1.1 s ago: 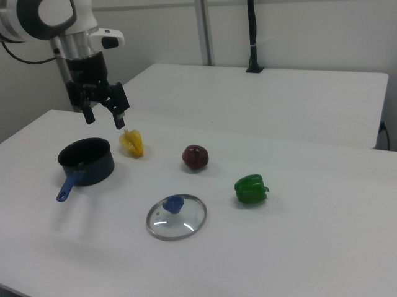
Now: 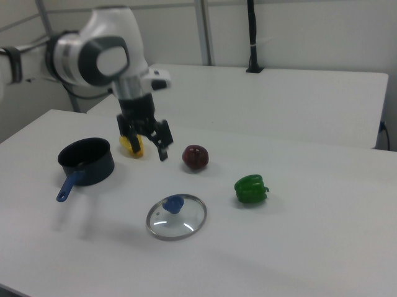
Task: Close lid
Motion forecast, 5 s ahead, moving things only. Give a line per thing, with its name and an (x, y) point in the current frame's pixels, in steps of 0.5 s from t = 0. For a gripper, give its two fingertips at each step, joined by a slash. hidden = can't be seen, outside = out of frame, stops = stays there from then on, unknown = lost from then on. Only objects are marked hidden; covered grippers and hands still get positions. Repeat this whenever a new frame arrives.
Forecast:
glass lid with blue knob: (176, 217) (177, 217) (178, 218) (179, 218) (174, 198) (137, 166) (110, 151) (98, 148) (87, 146) (82, 146) (82, 149)
gripper: (164, 159)/(139, 152) (182, 197)/(158, 189) (190, 207)/(165, 201) (187, 210)/(169, 206) (183, 201)/(167, 198) (149, 153)/(134, 151) (91, 133)/(77, 133) (90, 135)/(75, 135) (88, 137)/(74, 137) (85, 139)/(71, 139) (85, 141)/(71, 141)

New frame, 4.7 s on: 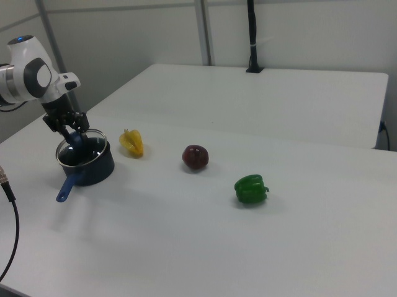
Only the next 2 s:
gripper: (85, 140)/(71, 140) (86, 142)/(71, 141) (88, 146)/(71, 145) (89, 140)/(67, 139) (99, 127)/(75, 127)

